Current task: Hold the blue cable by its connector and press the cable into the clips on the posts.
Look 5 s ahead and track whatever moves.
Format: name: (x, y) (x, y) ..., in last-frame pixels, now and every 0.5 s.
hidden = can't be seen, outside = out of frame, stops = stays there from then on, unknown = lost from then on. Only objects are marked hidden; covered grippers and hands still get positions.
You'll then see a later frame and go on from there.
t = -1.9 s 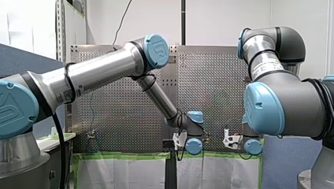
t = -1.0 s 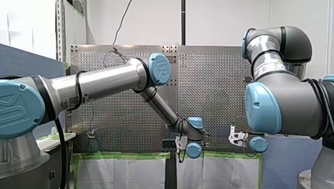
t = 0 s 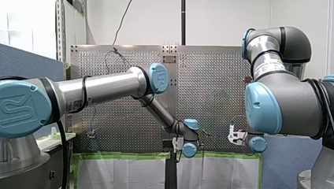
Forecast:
robot's left gripper: (195, 138) (191, 140) (191, 136) (191, 134) (191, 132) (187, 130) (190, 134) (199, 131) (200, 132) (200, 134) (204, 137)
robot's right gripper: (241, 135) (241, 133) (241, 138) (242, 134) (243, 130) (243, 128) (243, 127) (242, 128) (241, 130) stops

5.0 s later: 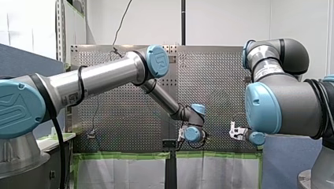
robot's left gripper: (204, 137) (209, 137) (209, 136) (209, 137) (206, 140) (202, 140) (209, 136) (208, 123) (204, 110) (203, 98) (198, 88)

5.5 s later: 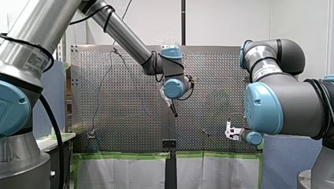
robot's left gripper: (189, 81) (180, 72) (171, 69) (163, 82) (156, 109) (147, 122) (151, 118) stops
robot's right gripper: (234, 132) (233, 132) (232, 132) (231, 132) (234, 129) (238, 123) (237, 117) stops

